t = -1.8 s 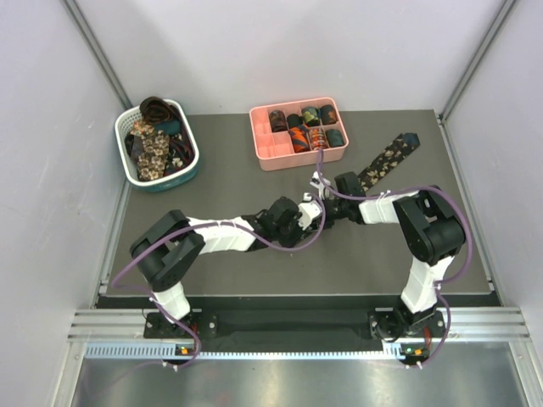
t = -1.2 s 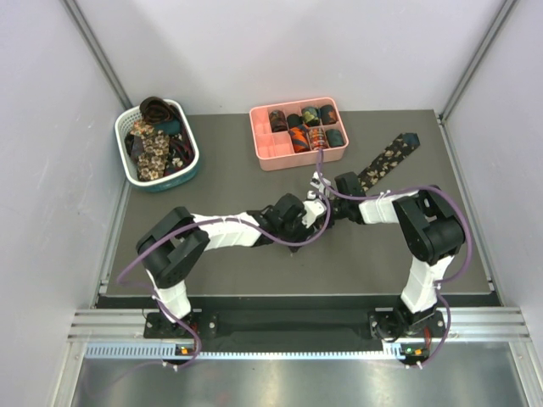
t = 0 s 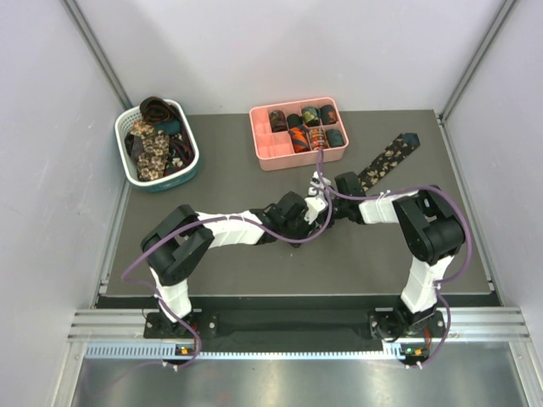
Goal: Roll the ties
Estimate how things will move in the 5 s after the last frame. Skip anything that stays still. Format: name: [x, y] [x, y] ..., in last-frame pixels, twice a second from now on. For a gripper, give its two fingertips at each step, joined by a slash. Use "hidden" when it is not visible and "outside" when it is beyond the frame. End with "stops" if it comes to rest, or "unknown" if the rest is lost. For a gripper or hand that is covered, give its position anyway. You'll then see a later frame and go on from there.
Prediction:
robot's right gripper: [300, 230]/[300, 229] [298, 228]/[301, 228] [304, 217]/[308, 217] [332, 218]/[338, 218] [310, 253]/[317, 249] [282, 273]/[290, 265] [270, 260]/[276, 250] [287, 244]/[291, 233] [292, 240]/[295, 229] [296, 236]/[297, 235] [296, 237]/[297, 235]

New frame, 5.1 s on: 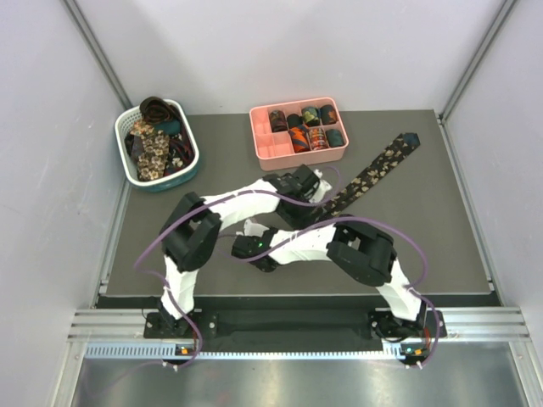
robot's left gripper: [290, 220]/[305, 234] [250, 182]/[277, 187] [217, 191]/[244, 183] [236, 208]/[261, 208] [264, 221]/[286, 235] [277, 223]/[293, 241] [286, 225]/[298, 243] [291, 229]/[299, 242] [293, 231]/[300, 242] stops

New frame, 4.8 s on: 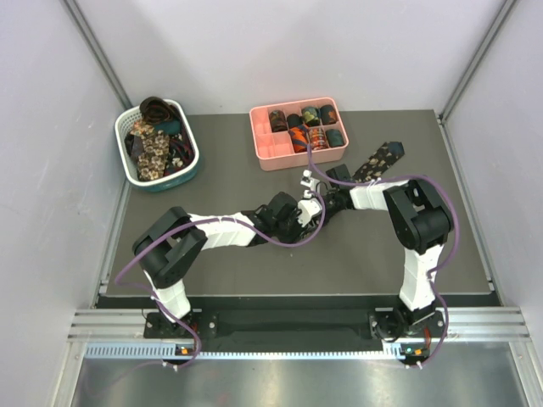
robot's right gripper: [294, 232]/[298, 232] [294, 231]/[299, 231] [297, 232]/[298, 231] [297, 231]/[301, 231] [313, 215]/[319, 215] [330, 231]/[339, 229] [311, 254]/[319, 249] [276, 271]/[288, 258] [275, 252]/[282, 239] [285, 244]/[290, 232] [290, 241]/[295, 231]

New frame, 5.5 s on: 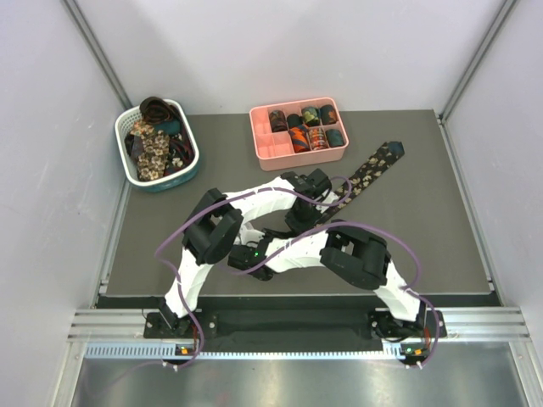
robot's left gripper: [296, 236]/[301, 241] [296, 235]/[303, 241] [301, 225]/[312, 233] [271, 193]/[292, 202] [242, 194]/[266, 195] [233, 207]/[256, 202] [246, 210]/[268, 213] [271, 220]/[290, 237] [283, 215]/[298, 235] [286, 222]/[299, 241] [291, 226]/[298, 237]
robot's right gripper: [294, 236]/[296, 233] [295, 237]/[296, 234] [297, 237]/[299, 234] [296, 237]/[298, 234] [295, 239]/[297, 236] [291, 233]/[294, 231] [291, 231]/[293, 230] [294, 229]/[295, 228] [296, 226]/[297, 226] stops

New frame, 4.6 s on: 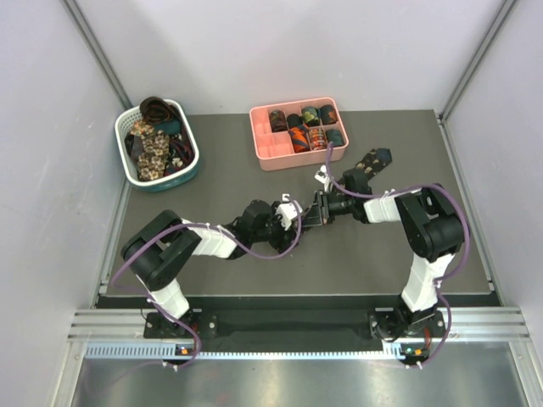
robot's left gripper: [287, 225]/[299, 243] [292, 227]/[297, 236] [290, 225]/[300, 239] [295, 216]/[306, 233] [299, 220]/[306, 231] [301, 225]/[307, 233] stops

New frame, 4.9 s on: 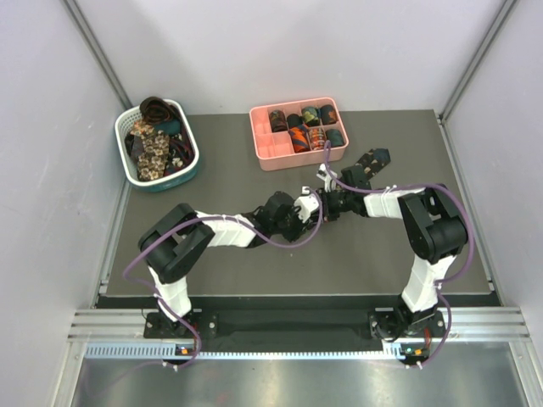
robot's right gripper: [304, 222]/[306, 222] [302, 221]/[309, 220] [329, 210]/[337, 210] [318, 238]/[326, 232] [280, 250]/[290, 238] [289, 241]/[294, 228] [292, 235]/[297, 222] [298, 227]/[299, 224] stops

